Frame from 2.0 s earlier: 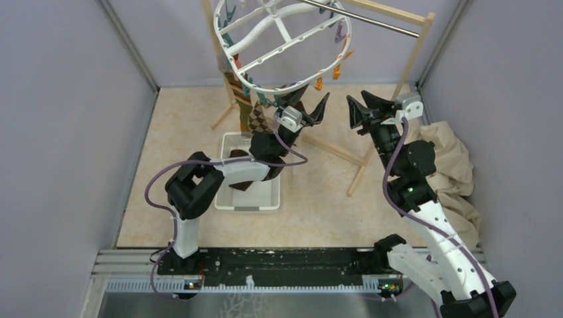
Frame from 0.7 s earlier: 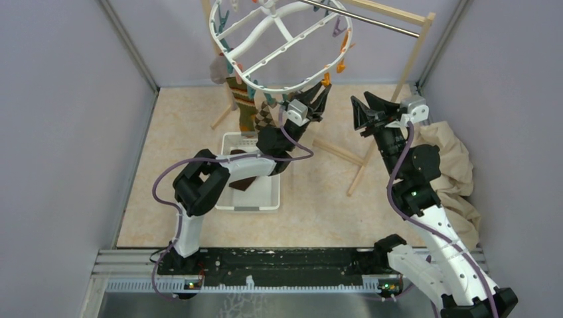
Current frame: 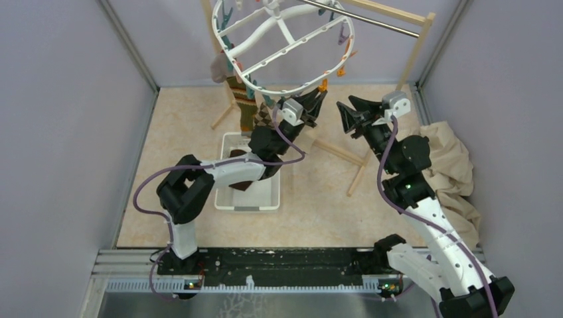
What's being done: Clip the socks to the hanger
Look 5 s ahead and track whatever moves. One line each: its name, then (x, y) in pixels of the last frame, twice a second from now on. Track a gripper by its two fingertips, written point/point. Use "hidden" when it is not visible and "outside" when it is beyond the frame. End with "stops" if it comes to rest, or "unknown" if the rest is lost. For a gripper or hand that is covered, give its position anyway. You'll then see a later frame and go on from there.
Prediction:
white round clip hanger: (283, 38) (294, 43) (303, 45) (307, 46) (310, 47) (299, 44) (295, 44) (302, 45) (306, 46) (311, 47) (312, 47)
robot's left gripper: (324, 88)/(327, 90) (323, 94)/(326, 97) (324, 101)/(326, 104) (323, 105)/(325, 108) (319, 108)/(321, 111) (307, 112)/(315, 123) (294, 128)/(307, 144) (266, 149)/(288, 159) (232, 162)/(254, 157) (236, 167)/(250, 163) (248, 160)/(248, 160)
robot's right gripper: (339, 100)/(350, 95) (324, 103)/(338, 93) (317, 100)/(331, 89) (315, 97)/(326, 88) (316, 96)/(318, 95) (320, 92)/(321, 91) (317, 94)/(319, 93) (320, 98)/(322, 97) (322, 101)/(324, 100) (326, 101)/(328, 100) (327, 101)/(329, 100)

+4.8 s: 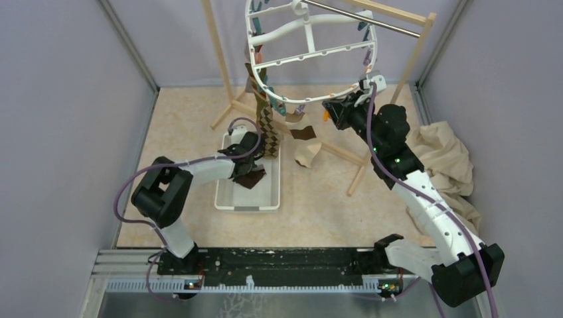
dark brown sock with striped cuff: (247, 170) (254, 156) (276, 161) (290, 170) (289, 178) (277, 185) (272, 192) (270, 198) (271, 199) hidden (267, 197)
white round clip hanger: (311, 47) (312, 47) (312, 47) (315, 47) (315, 47) (314, 47) (313, 47) (311, 47) (312, 47) (320, 47) (327, 48)
robot's left gripper: (245, 163)/(245, 163) (258, 145)/(258, 145) (280, 150)/(280, 150) (301, 161)/(301, 161) (285, 173)/(285, 173) (272, 177)/(272, 177) (254, 178)/(269, 186) (259, 167)/(277, 178) (290, 159)/(306, 184) (288, 190)/(288, 216) (292, 196)/(287, 220)
robot's right gripper: (327, 100)/(328, 100) (327, 101)/(329, 100) (327, 101)/(329, 100) (330, 101)/(332, 101) (331, 102)/(333, 102) (329, 102)/(331, 101) (327, 101)/(329, 100) (327, 101)/(328, 100) (327, 101)/(329, 101) (331, 102)/(332, 102) (339, 104)/(340, 103)

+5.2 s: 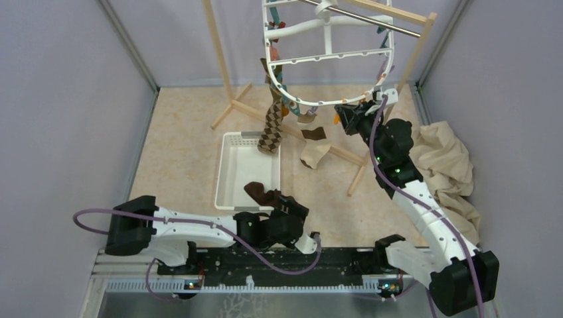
dark brown sock with striped cuff: (267, 197) (267, 197) (267, 194) (267, 190) (266, 188) (267, 189) (282, 179) (293, 179) (294, 176) (301, 170) (311, 170)
white round clip hanger: (328, 48) (330, 49) (331, 49) (332, 50) (331, 50) (331, 50) (329, 50) (323, 52) (321, 54) (319, 55) (317, 57)
robot's left gripper: (292, 199)/(286, 222) (292, 198)/(283, 219) (289, 187)/(280, 207) (291, 185)/(285, 199) (286, 192)/(286, 192) (291, 191)/(291, 191) (305, 179)/(305, 179) (304, 170)/(304, 170) (306, 162)/(306, 162) (321, 155)/(321, 155) (322, 147)/(322, 147)
robot's right gripper: (340, 104)/(341, 104) (342, 105)/(344, 104) (343, 105)/(344, 105) (343, 106)/(344, 106) (342, 106)/(344, 106) (341, 106)/(343, 106) (338, 105)/(340, 105) (335, 107)/(337, 106) (333, 111)/(334, 111) (330, 112)/(331, 111) (327, 115)/(328, 114)

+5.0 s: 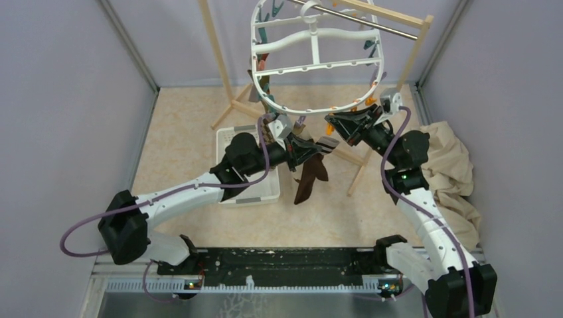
white round clip hanger: (317, 57) (321, 61) (316, 67) (318, 70) (318, 69) (318, 69) (318, 68) (315, 67) stops
wooden rack with metal rail: (315, 82) (315, 83) (311, 90) (311, 94) (311, 93) (311, 93) (311, 92) stops
robot's left gripper: (321, 147)/(321, 147) (318, 145)/(318, 145) (319, 154)/(319, 154) (318, 164)/(318, 164) (319, 160)/(319, 160) (321, 162)/(321, 162) (323, 158)/(323, 158) (322, 156)/(322, 156) (320, 156)/(320, 156) (319, 159)/(319, 159) (317, 164)/(317, 164)
robot's right gripper: (327, 115)/(328, 114) (324, 119)/(325, 118) (320, 126)/(321, 124) (322, 130)/(322, 129) (322, 131)/(323, 129) (322, 131)/(322, 129) (322, 130)/(322, 128) stops

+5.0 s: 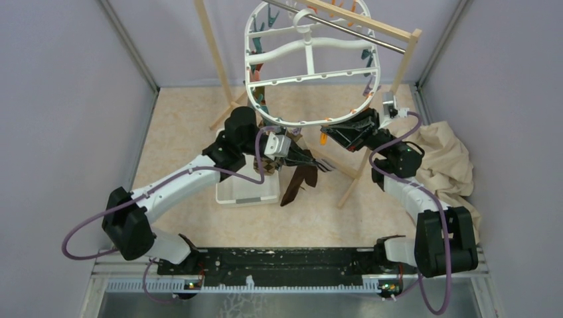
dark brown sock with striped cuff: (304, 177) (306, 174) (308, 172) (306, 173) (308, 170) (309, 168) (310, 167) (309, 168) (310, 167) (312, 165) (322, 170)
white round clip hanger: (312, 65) (316, 65) (325, 63) (323, 67) (323, 67) (323, 67) (323, 67) (323, 67) (321, 66) (318, 63) (320, 61)
robot's left gripper: (317, 164)/(317, 164) (323, 160)/(323, 160) (323, 158)/(323, 158) (318, 158)/(318, 158) (316, 152)/(316, 152) (318, 151)/(318, 151) (320, 148)/(320, 148) (320, 149)/(320, 149) (321, 147)/(321, 147) (322, 147)/(322, 147) (315, 135)/(319, 156)
robot's right gripper: (321, 126)/(321, 124) (322, 126)/(322, 124) (322, 126)/(322, 125) (322, 129)/(322, 128) (322, 130)/(322, 128) (322, 130)/(322, 128) (322, 130)/(322, 129) (321, 130)/(321, 128) (321, 130)/(321, 129) (319, 143)/(319, 132) (319, 145)/(319, 132)

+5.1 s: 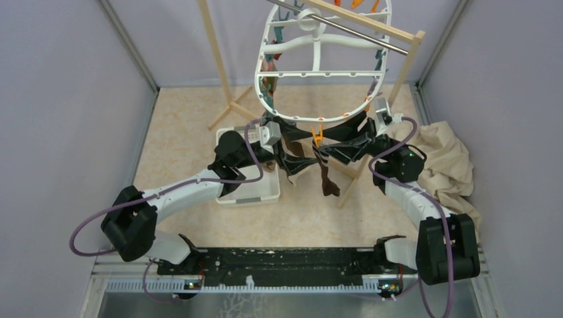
dark brown sock with striped cuff: (325, 171) (318, 171) (325, 174) (331, 178) (325, 152) (331, 162) (327, 157) (329, 154) stops
robot's left gripper: (312, 135)/(318, 158) (304, 147)/(312, 168) (290, 155)/(306, 170) (279, 166)/(295, 180) (274, 164)/(291, 177) stops
robot's right gripper: (319, 146)/(319, 132) (322, 149)/(322, 130) (322, 151)/(323, 129) (329, 150)/(341, 129) (348, 145)/(365, 142) (354, 174)/(358, 175) (353, 181)/(354, 181) (364, 174)/(364, 174) (364, 153)/(364, 154) (381, 152)/(382, 152) (364, 171)/(365, 171)

